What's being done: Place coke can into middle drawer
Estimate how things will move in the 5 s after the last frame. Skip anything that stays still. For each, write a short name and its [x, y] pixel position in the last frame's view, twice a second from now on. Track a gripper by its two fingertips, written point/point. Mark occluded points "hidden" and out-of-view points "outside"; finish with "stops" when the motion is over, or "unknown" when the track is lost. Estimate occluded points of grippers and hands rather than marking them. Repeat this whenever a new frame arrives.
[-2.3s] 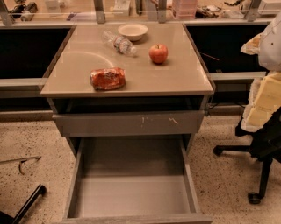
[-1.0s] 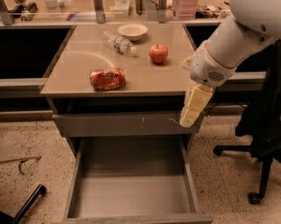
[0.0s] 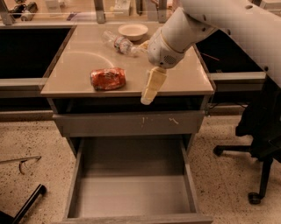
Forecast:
red coke can: [108, 79] [108, 79] [108, 79] [108, 79] [108, 79] [104, 75] [103, 74] [104, 70] [105, 79] [108, 95] [114, 113]
robot gripper: [145, 102]/[138, 48] [137, 102]/[130, 52] [126, 98]/[117, 52] [113, 90]/[104, 46] [107, 86]/[99, 47] [102, 80]/[98, 59] [100, 78]/[98, 63] [100, 73]/[97, 57] [101, 82]/[98, 65] [104, 99]/[102, 81] [110, 117]/[108, 99]

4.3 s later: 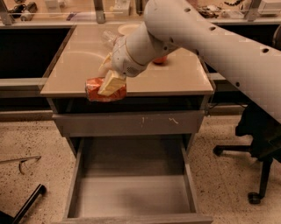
red coke can: [106, 89] [112, 107] [118, 125] [123, 138] [126, 139] [128, 143] [127, 150] [127, 155] [127, 158] [127, 164] [126, 167]
robot gripper: [102, 93]/[100, 75] [108, 111]/[106, 93] [113, 130]/[113, 111] [118, 142]/[118, 124] [121, 144]/[122, 126] [122, 148]/[124, 130] [122, 155]/[124, 139] [122, 161]/[124, 145] [123, 164]/[124, 149] [123, 169]/[125, 155] [123, 173]/[125, 159]

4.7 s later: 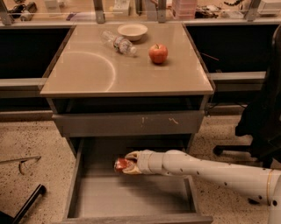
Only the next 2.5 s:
red coke can: [126, 165] [126, 168] [126, 171] stops
robot gripper: [123, 171]/[125, 157] [123, 174]/[125, 160] [123, 176]/[125, 163] [123, 176]/[126, 163] [125, 182]/[130, 154] [126, 190]/[134, 147]

